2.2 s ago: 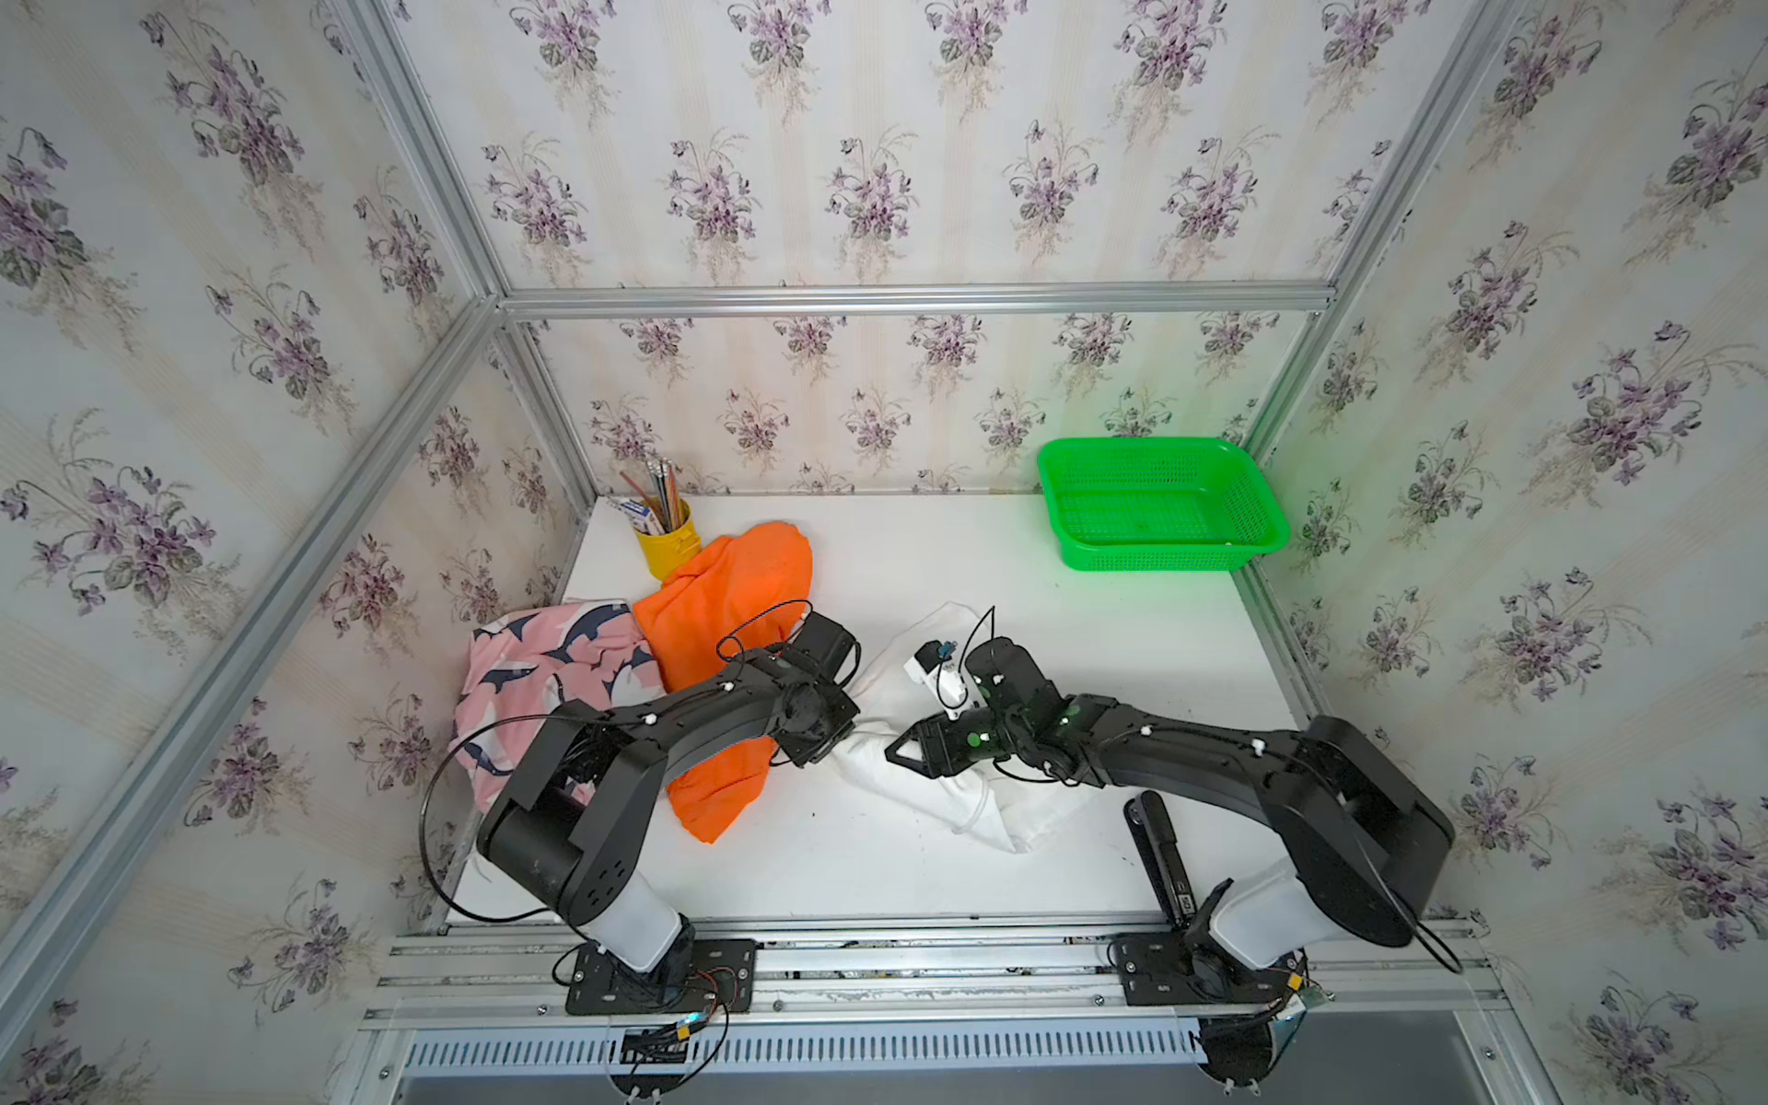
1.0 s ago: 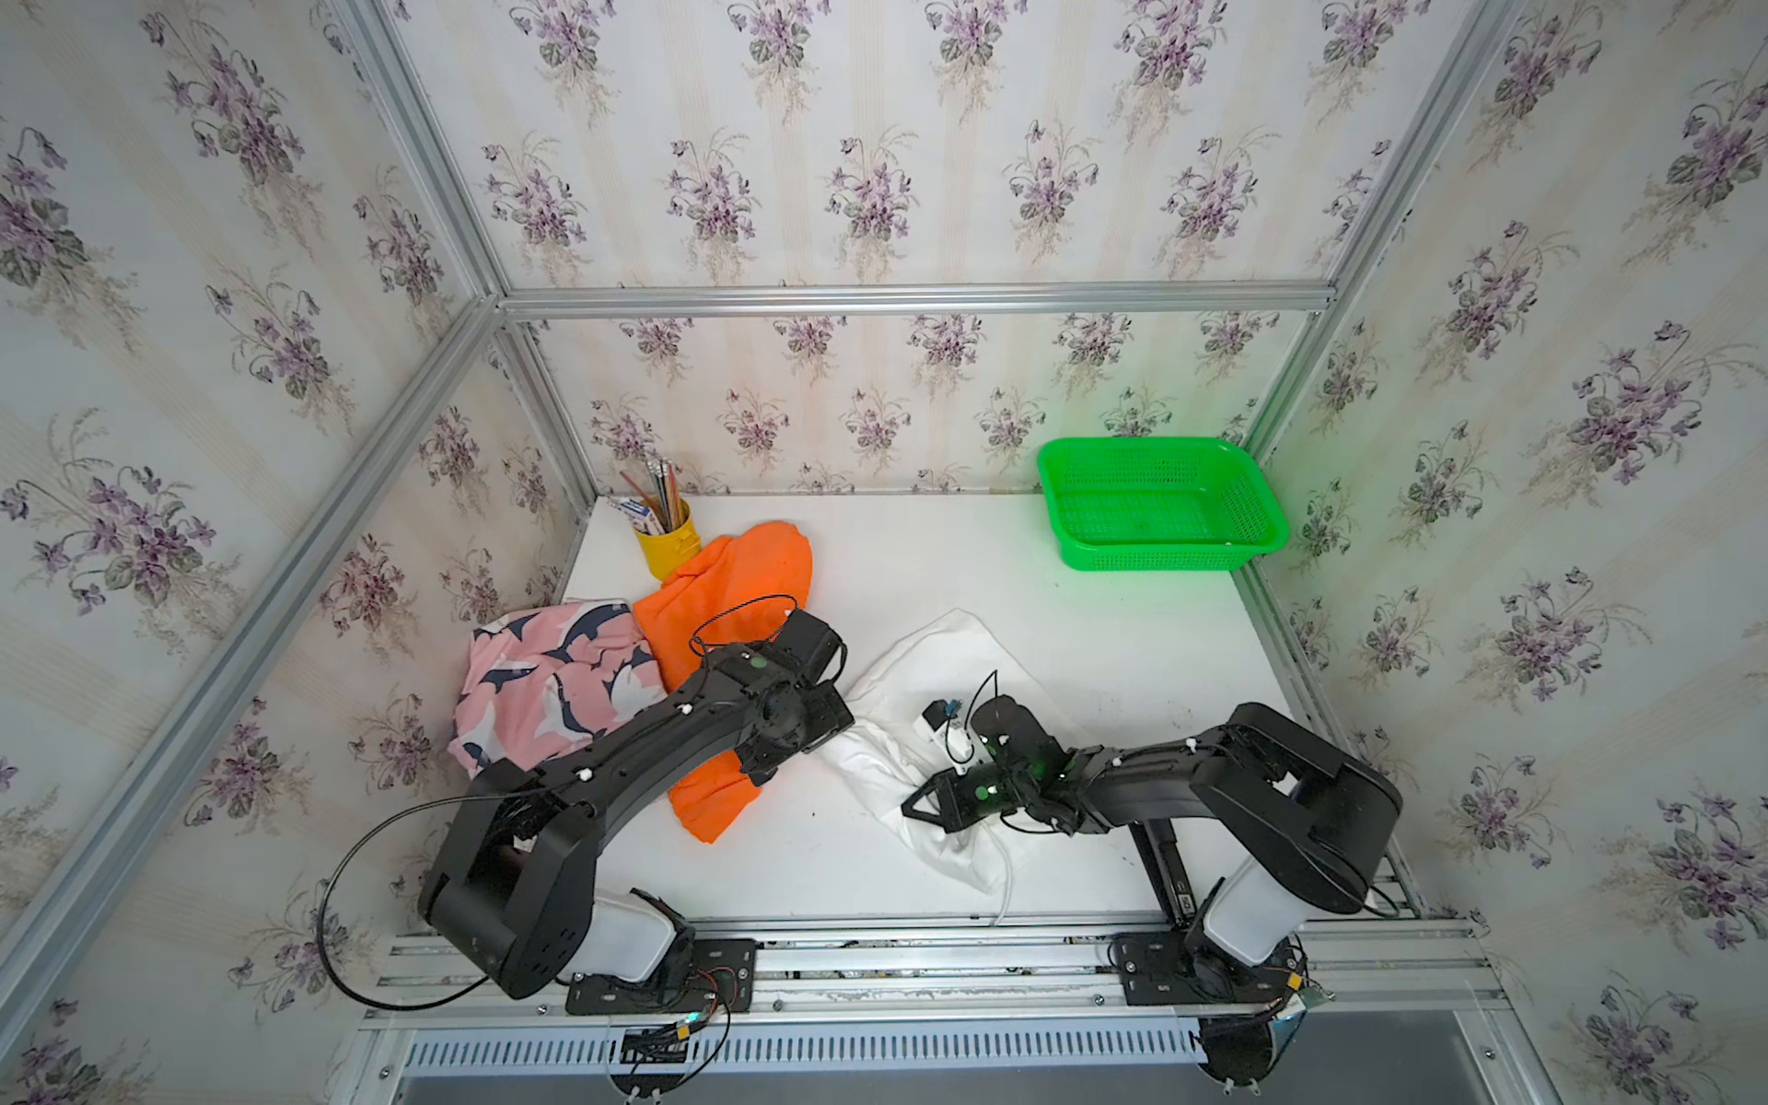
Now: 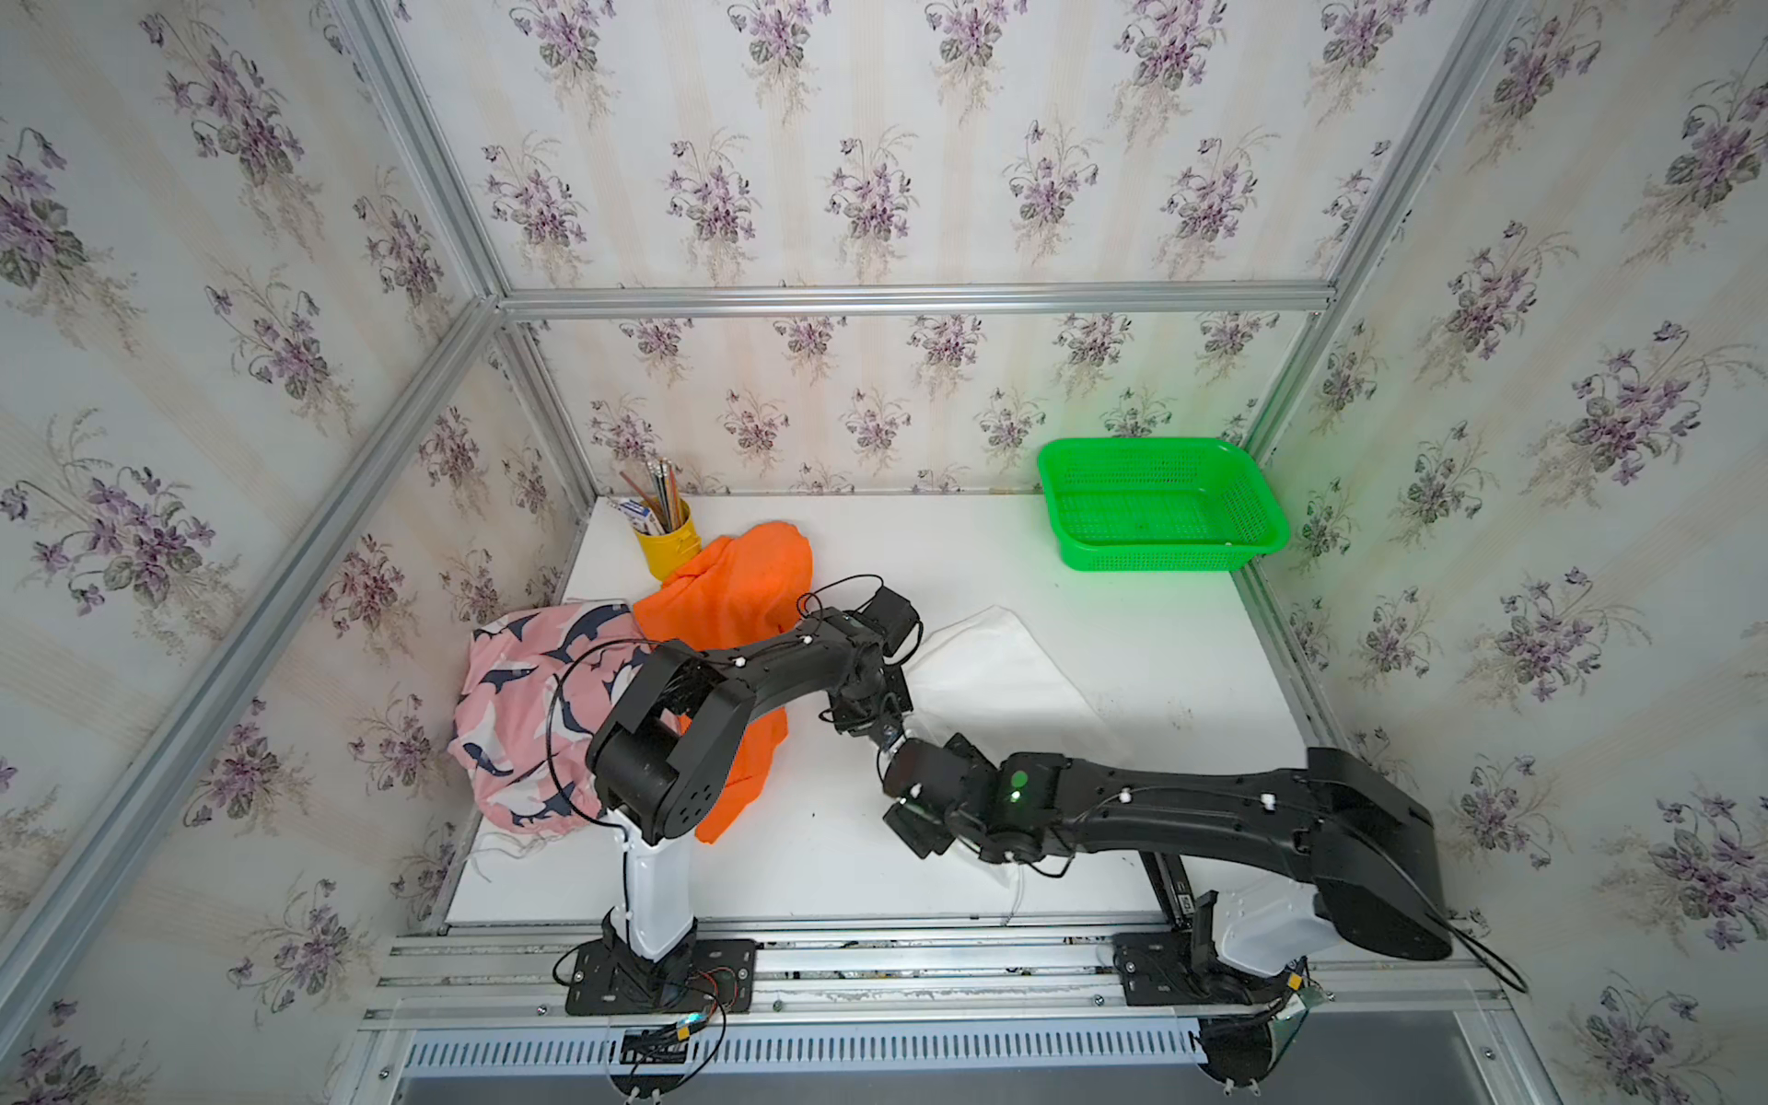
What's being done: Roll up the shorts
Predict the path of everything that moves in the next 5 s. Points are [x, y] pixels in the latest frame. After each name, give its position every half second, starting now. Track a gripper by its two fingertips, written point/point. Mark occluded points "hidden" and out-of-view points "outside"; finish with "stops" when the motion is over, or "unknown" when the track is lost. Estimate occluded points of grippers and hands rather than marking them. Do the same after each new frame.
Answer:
white shorts: [989, 732] [994, 724] [967, 757] [981, 746] [984, 740] [963, 753] [941, 771] [967, 758] [977, 748] [975, 743] [929, 792]
robot's left gripper: [878, 737]/[890, 733] [858, 737]/[906, 719] [785, 748]/[855, 730] [858, 742]/[879, 739] [864, 746]/[878, 744] [821, 738]/[870, 725] [768, 726]/[830, 714] [849, 746]/[889, 739] [866, 749]/[886, 745] [861, 747]/[893, 741] [800, 710]/[861, 701]
robot's right gripper: [897, 810]/[941, 757] [925, 793]/[929, 787] [888, 802]/[892, 800] [912, 792]/[921, 792] [897, 797]/[938, 752] [912, 799]/[915, 796] [885, 803]/[889, 802] [913, 797]/[922, 799] [903, 788]/[945, 752] [929, 791]/[934, 784] [884, 818]/[891, 812]

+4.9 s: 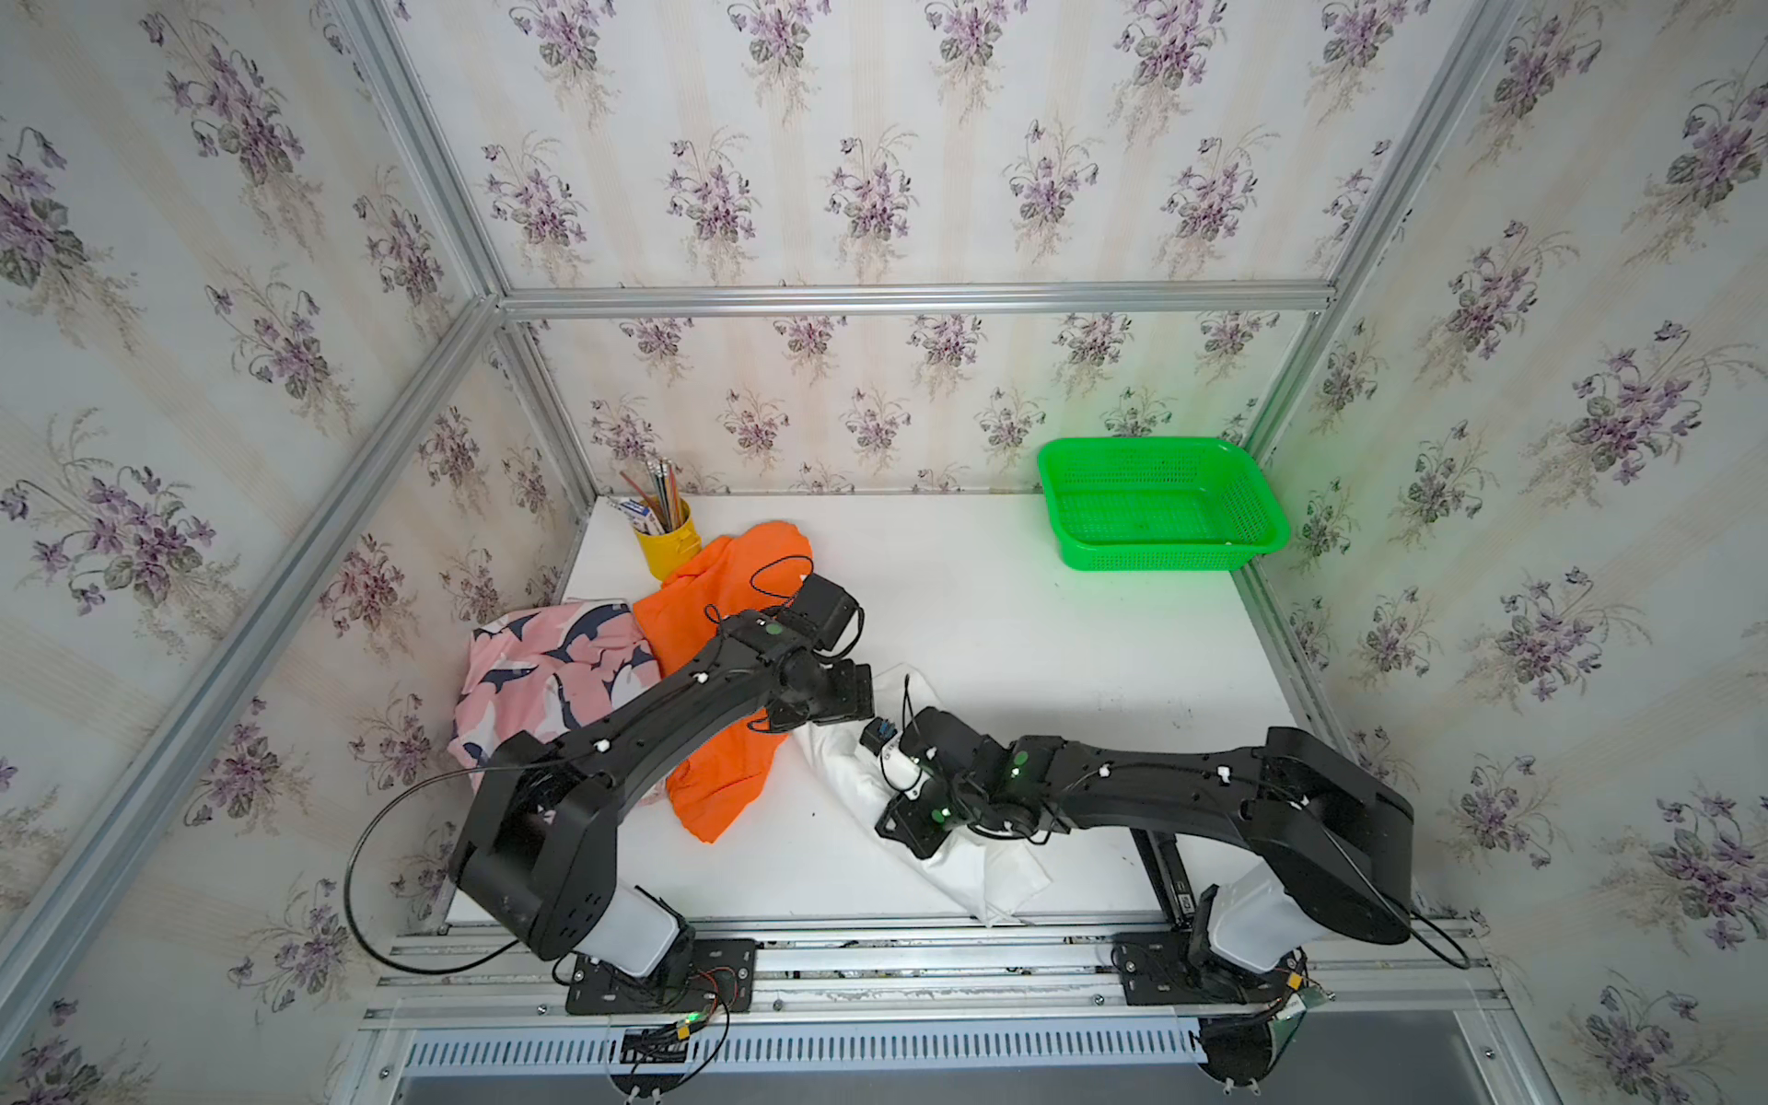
white shorts: [928, 793] [934, 787] [945, 793] [939, 799] [936, 803] [948, 788] [953, 780] [953, 777] [953, 775] [967, 683] [1015, 530]
robot's left gripper: [808, 717]/[867, 707] [817, 735]/[878, 726] [850, 754]/[883, 752] [843, 755]/[883, 751] [792, 723]/[844, 713] [842, 719]/[897, 717] [876, 712]/[907, 713] [860, 692]/[908, 695] [799, 685]/[854, 686] [753, 706]/[812, 703] [701, 691]/[767, 690]
robot's right gripper: [879, 828]/[886, 821] [912, 804]/[917, 805] [929, 764]/[963, 746] [917, 844]/[946, 800] [903, 822]/[908, 818] [957, 794]/[961, 796] [982, 764]/[1010, 762] [967, 759]/[1011, 747] [903, 745]/[958, 718] [923, 743]/[932, 740] [1032, 487]/[1039, 494]

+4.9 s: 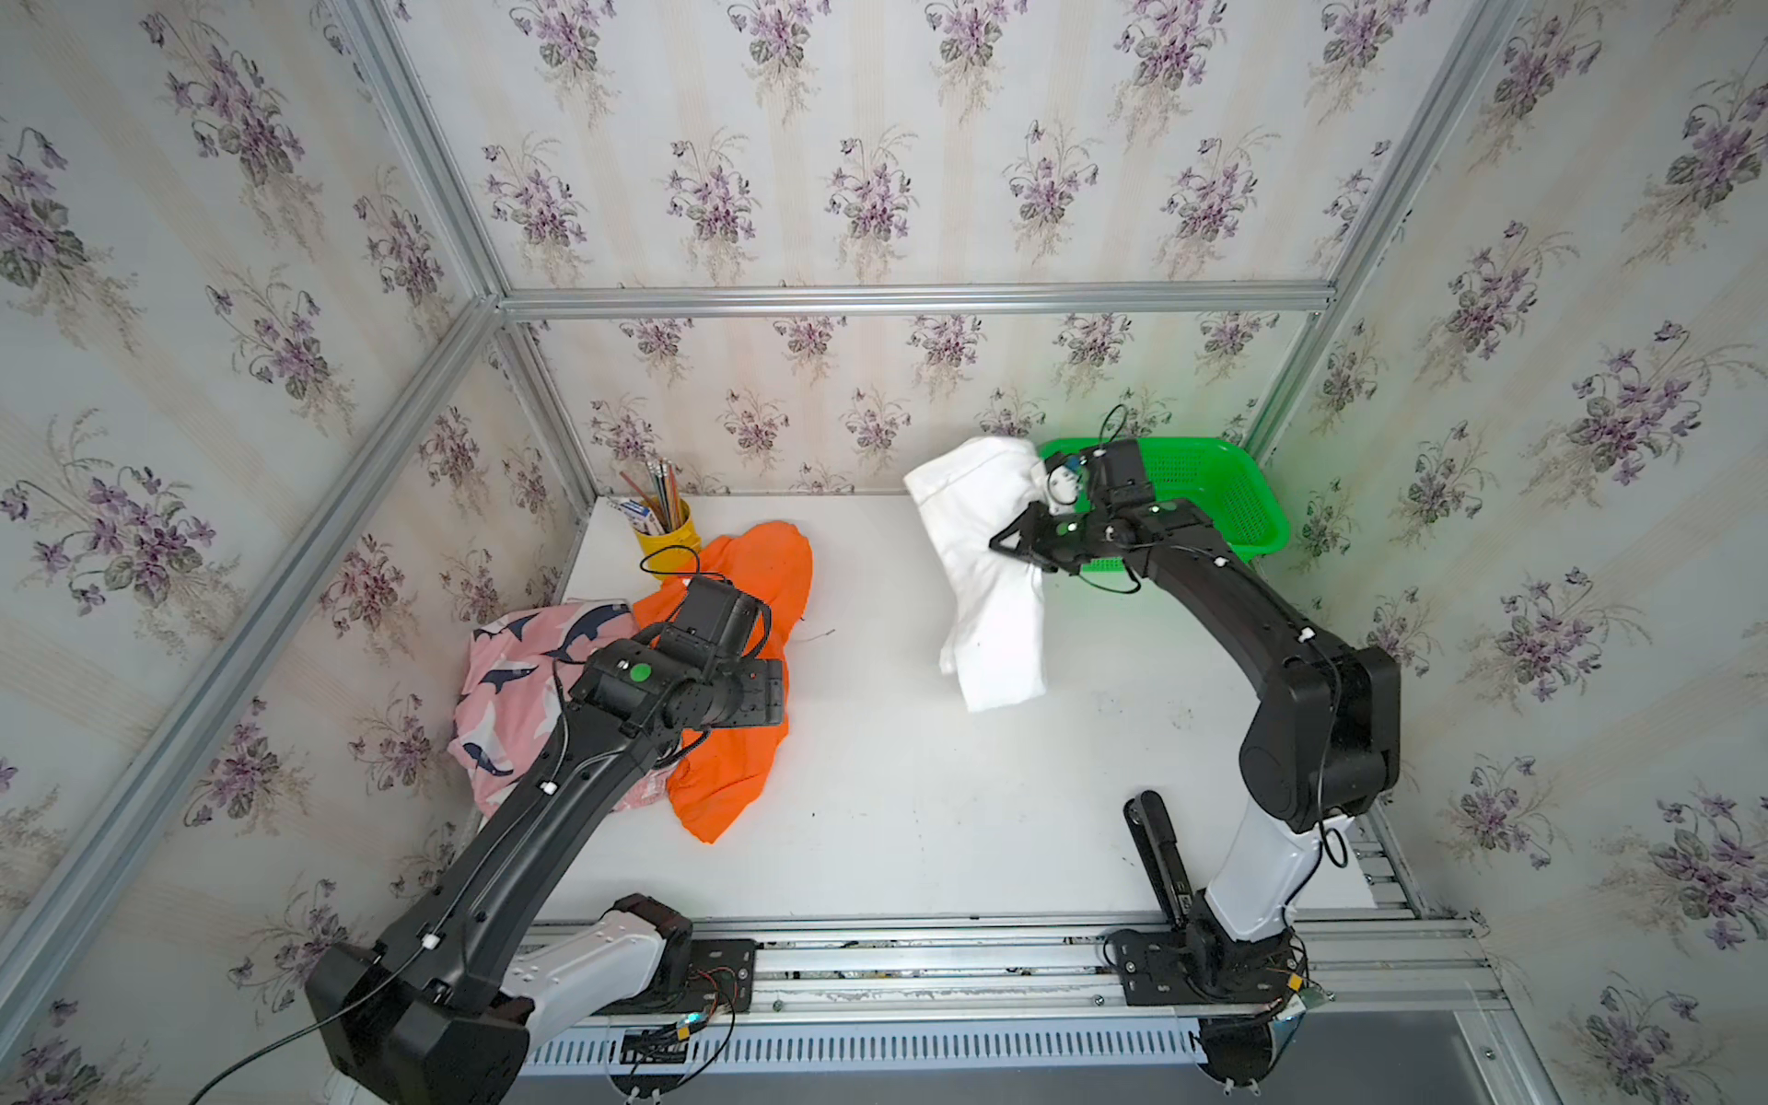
white shorts: [986, 561] [1109, 448] [1129, 492] [1142, 493] [1154, 491] [1151, 501] stops
orange shorts: [724, 666] [724, 666] [724, 666] [724, 666] [724, 666] [724, 666] [724, 666] [774, 660] [1016, 619] [893, 776] [892, 776]
robot's left gripper: [708, 695]/[773, 692] [678, 700]/[745, 704] [679, 704]/[744, 707] [674, 706]/[742, 703] [665, 718]/[736, 711] [664, 728]/[738, 718] [725, 687]/[787, 679] [832, 654]/[832, 654] [867, 533]/[867, 534] [732, 704]/[778, 694] [848, 740]/[901, 759]
robot's right gripper: [994, 538]/[1003, 543] [1153, 420]/[1155, 431] [1134, 506]/[1133, 516] [1160, 496]/[1156, 508] [1177, 467]/[1160, 519] [1218, 432]/[1193, 493] [1161, 432]/[1182, 497] [1140, 555]/[1175, 588] [1188, 491]/[1228, 518] [1077, 587]/[1114, 602] [1013, 689]/[1053, 697]

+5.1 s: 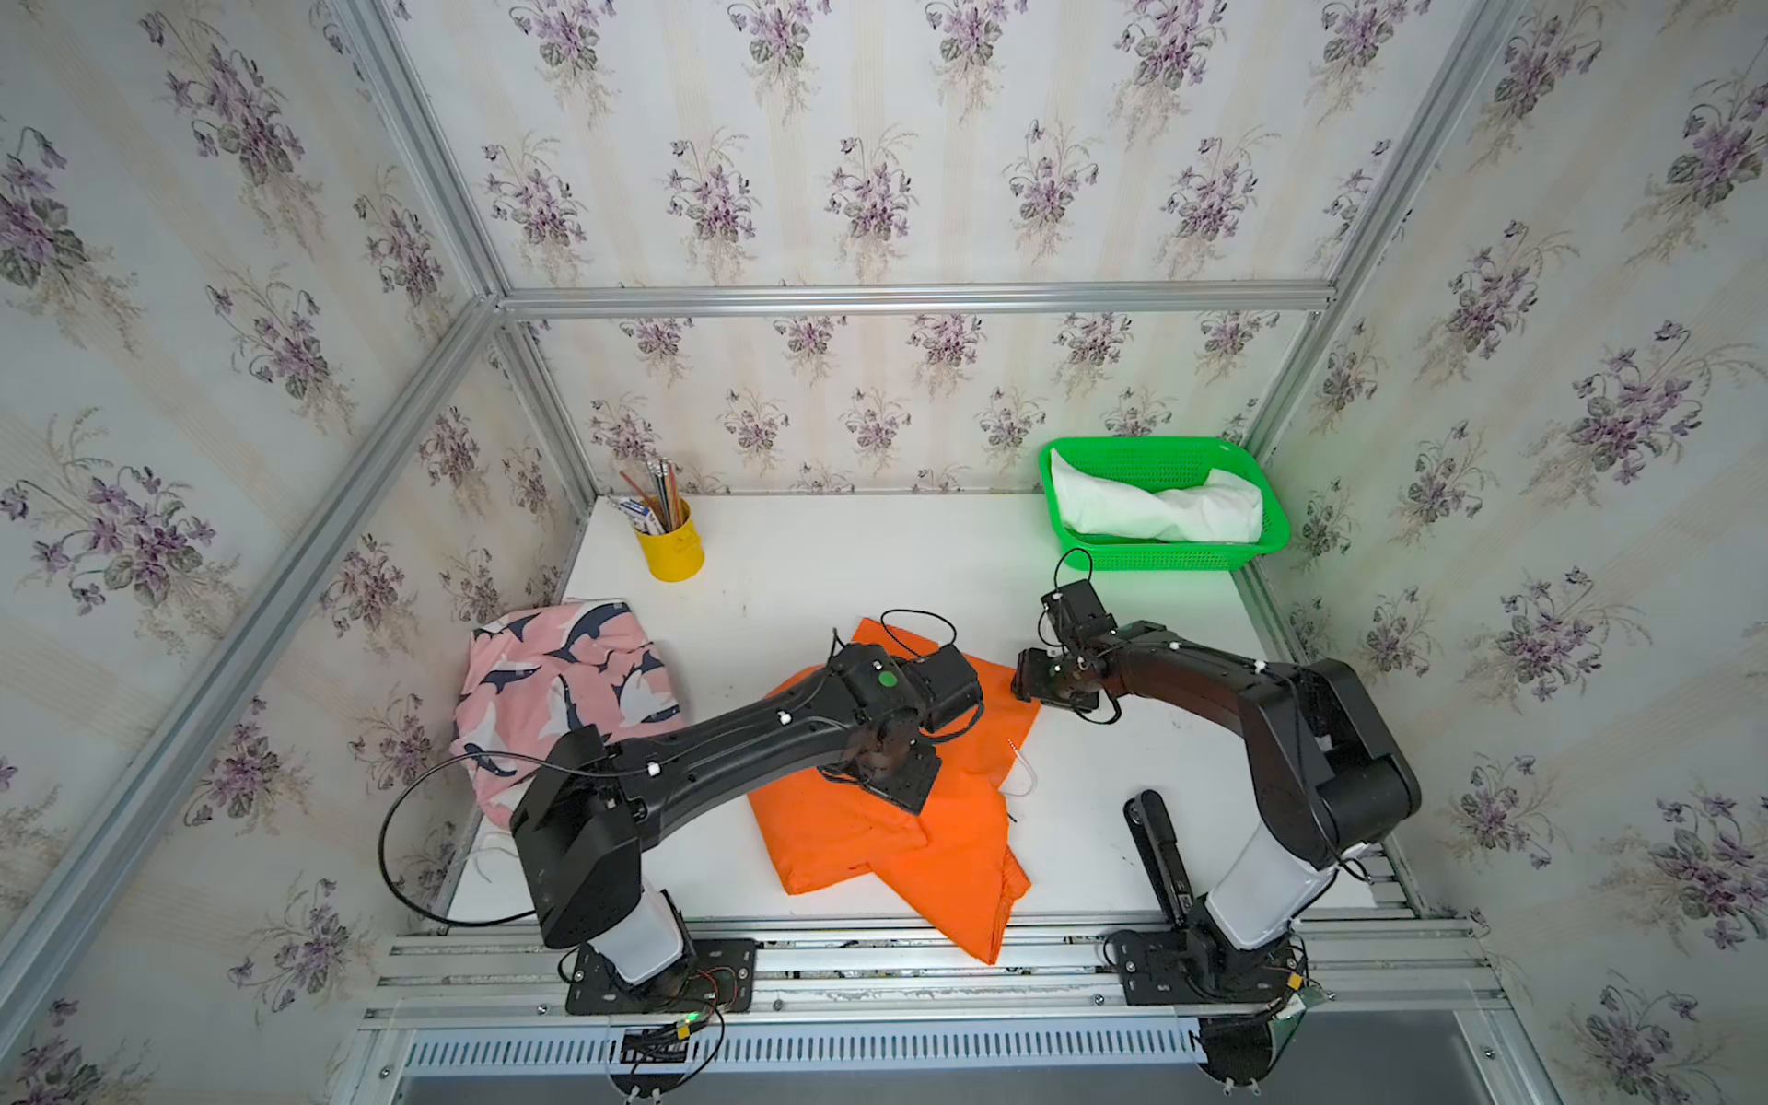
orange shorts: [892, 776] [896, 772] [950, 744] [1021, 596] [1002, 628] [910, 686] [889, 699] [889, 696] [956, 674] stops
robot's left gripper: [855, 769]/[909, 795] [880, 809]/[934, 847] [895, 741]/[895, 741] [743, 583]/[744, 583] [624, 456]/[626, 456] [650, 690]/[692, 669] [721, 684]/[767, 663] [775, 724]/[819, 714] [845, 799]/[893, 802] [910, 714]/[959, 729] [932, 730]/[946, 736]
robot's right gripper: [1013, 687]/[1051, 694] [1025, 659]/[1029, 660] [1064, 568]/[1069, 569] [1317, 421]/[1323, 424] [1343, 299]/[1349, 302] [957, 392]/[987, 395] [916, 658]/[947, 652] [950, 774]/[976, 771] [1059, 697]/[1082, 701] [1084, 680]/[1109, 684] [1091, 685]/[1110, 688]

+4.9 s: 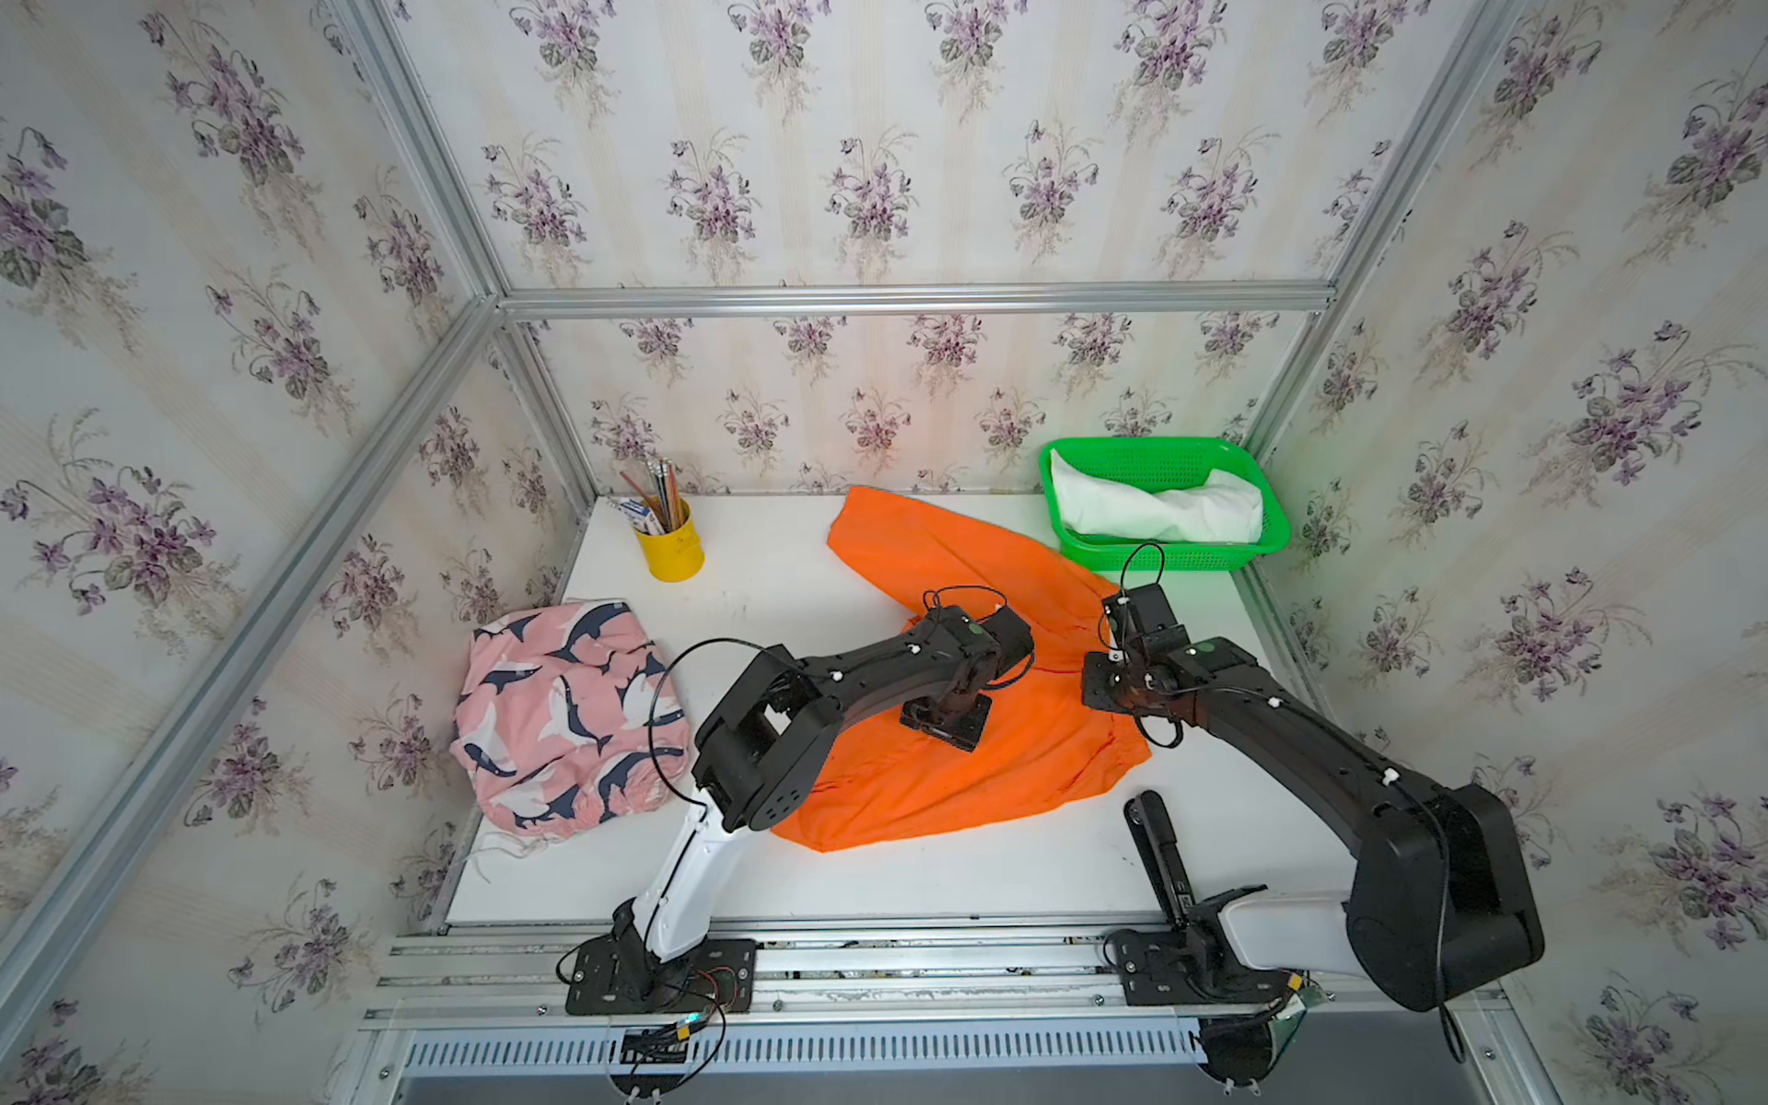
orange shorts: [961, 680] [959, 680] [957, 680] [956, 680] [955, 680] [954, 680] [945, 678] [925, 674] [905, 671] [894, 664] [891, 557]
robot's left gripper: [923, 727]/[957, 741] [857, 671]/[859, 671] [716, 702]/[762, 687] [740, 862]/[792, 845] [765, 840]/[809, 825] [754, 846]/[803, 826] [777, 827]/[778, 827] [723, 840]/[725, 839] [728, 837]/[729, 836] [731, 824]/[732, 823] [622, 568]/[623, 567]
robot's right gripper: [1090, 685]/[1110, 688] [1097, 685]/[1114, 688] [1085, 707]/[1110, 712] [1075, 713]/[1098, 718] [1073, 723]/[1099, 730] [1075, 717]/[1100, 724] [1054, 724]/[1066, 727] [1001, 679]/[1028, 682] [1028, 726]/[1070, 743] [1035, 718]/[1038, 720] [1139, 463]/[1144, 465]

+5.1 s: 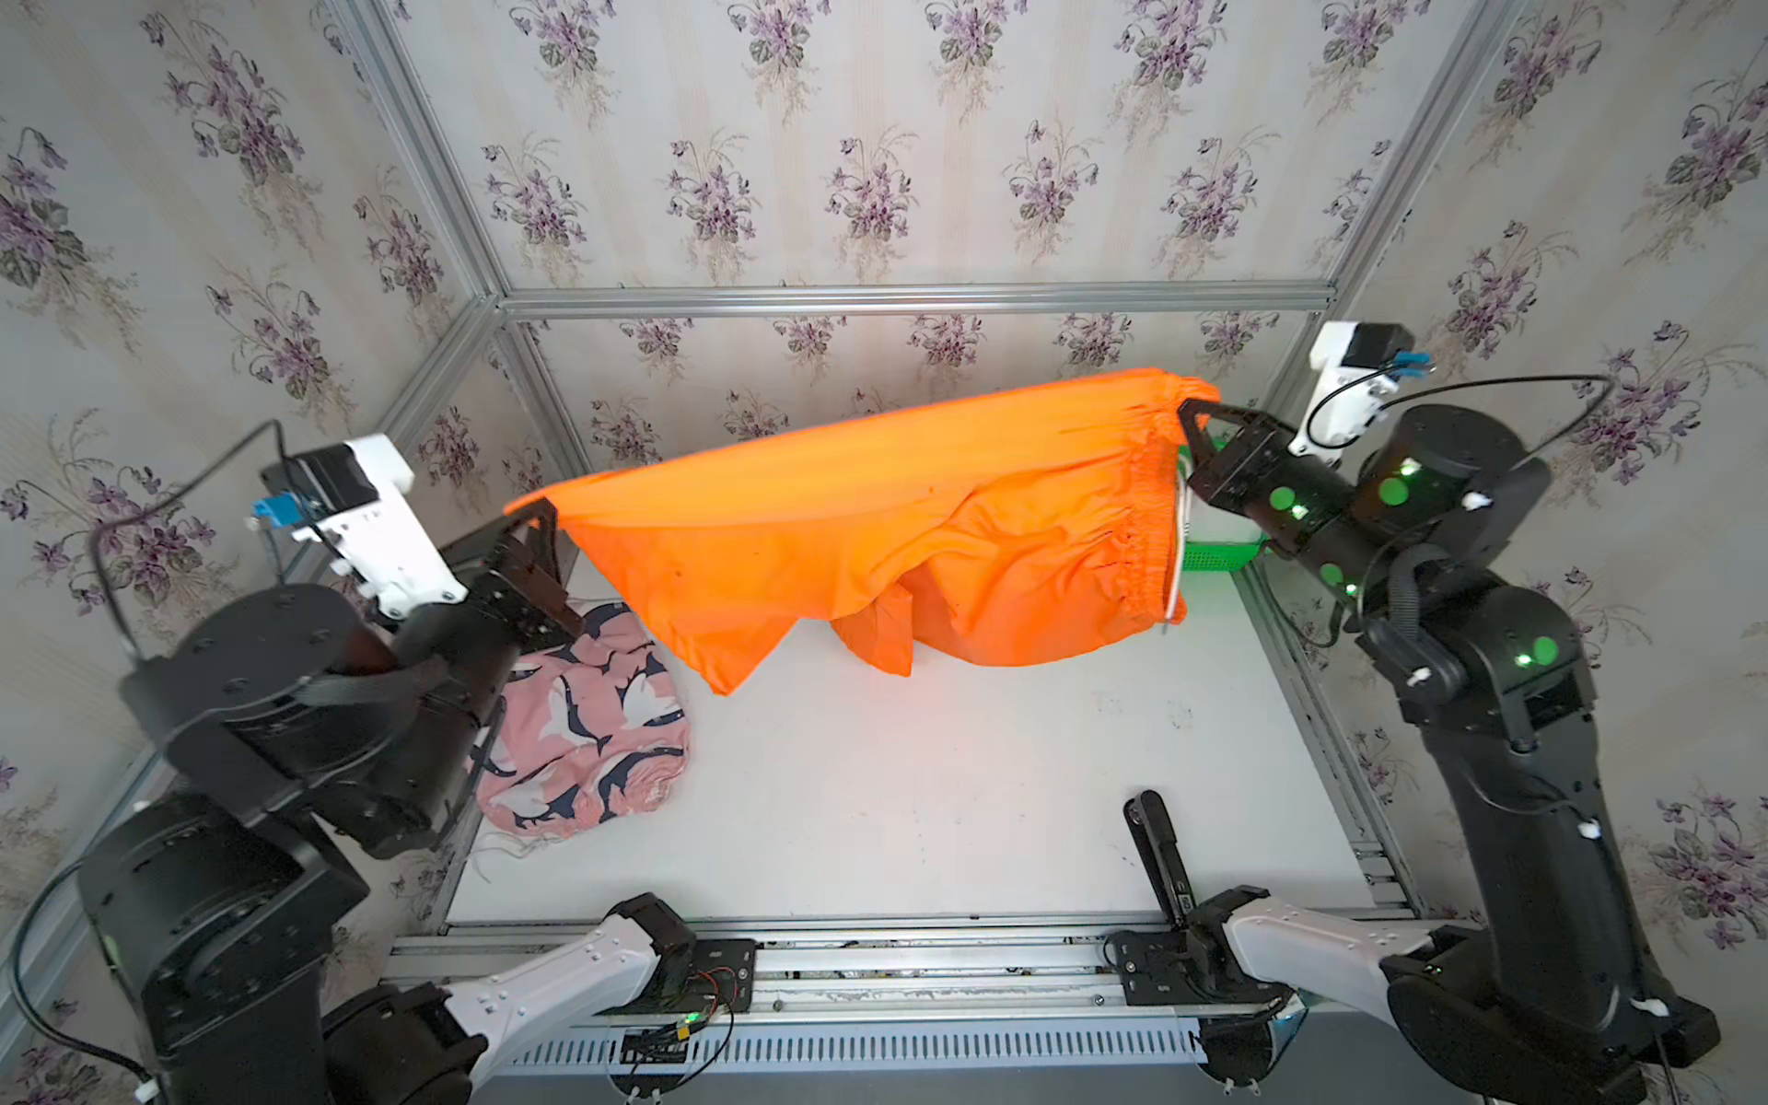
orange shorts: [889, 519] [870, 561] [824, 453] [856, 577] [888, 691] [906, 663] [906, 663] [909, 664] [907, 683] stops
robot's left gripper: [548, 492]/[549, 492] [581, 352]/[583, 352] [492, 364]/[493, 363] [674, 708]/[675, 707] [714, 666]/[716, 665] [802, 539]/[812, 538] [806, 574]/[845, 574] [816, 725]/[847, 726] [818, 666]/[845, 665] [838, 602]/[867, 601] [797, 707]/[833, 709]
robot's right gripper: [1190, 399]/[1196, 402] [1105, 390]/[1111, 393] [1118, 402]/[1123, 405] [1112, 656]/[1117, 658] [1096, 668]/[1101, 671] [1097, 658]/[1103, 661] [1092, 633]/[1134, 650] [1034, 660]/[1059, 665] [1003, 779]/[1030, 782] [845, 759]/[872, 756] [937, 797]/[975, 795]

